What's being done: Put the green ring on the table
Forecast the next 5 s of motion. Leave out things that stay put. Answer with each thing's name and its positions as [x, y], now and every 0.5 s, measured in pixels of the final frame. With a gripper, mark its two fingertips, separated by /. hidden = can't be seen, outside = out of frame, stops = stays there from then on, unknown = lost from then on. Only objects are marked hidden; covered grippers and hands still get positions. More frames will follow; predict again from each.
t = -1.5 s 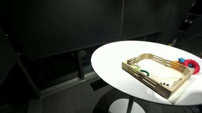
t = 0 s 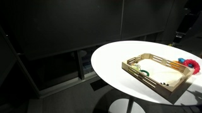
black robot gripper: [175, 42]/[179, 39] [169, 51]/[176, 45] [161, 54]/[169, 48] [161, 56]/[169, 49] [153, 59]/[162, 53] [148, 66]/[157, 59] [146, 70]/[155, 64] [146, 74]/[154, 67] [145, 73]/[153, 67] [146, 72]/[151, 69] [147, 70]/[149, 69]

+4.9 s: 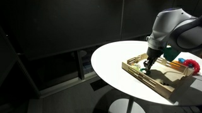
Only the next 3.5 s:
green ring: [145, 71] [146, 65] [159, 57] [173, 50] [183, 49] [193, 57] hidden hidden
black robot gripper: [147, 72]/[149, 70] [148, 65]/[150, 64] [161, 56]/[163, 55] [174, 50]/[176, 48] [185, 49]/[186, 48] [190, 53]/[196, 50] [187, 56]/[196, 52] [185, 54]/[194, 48]

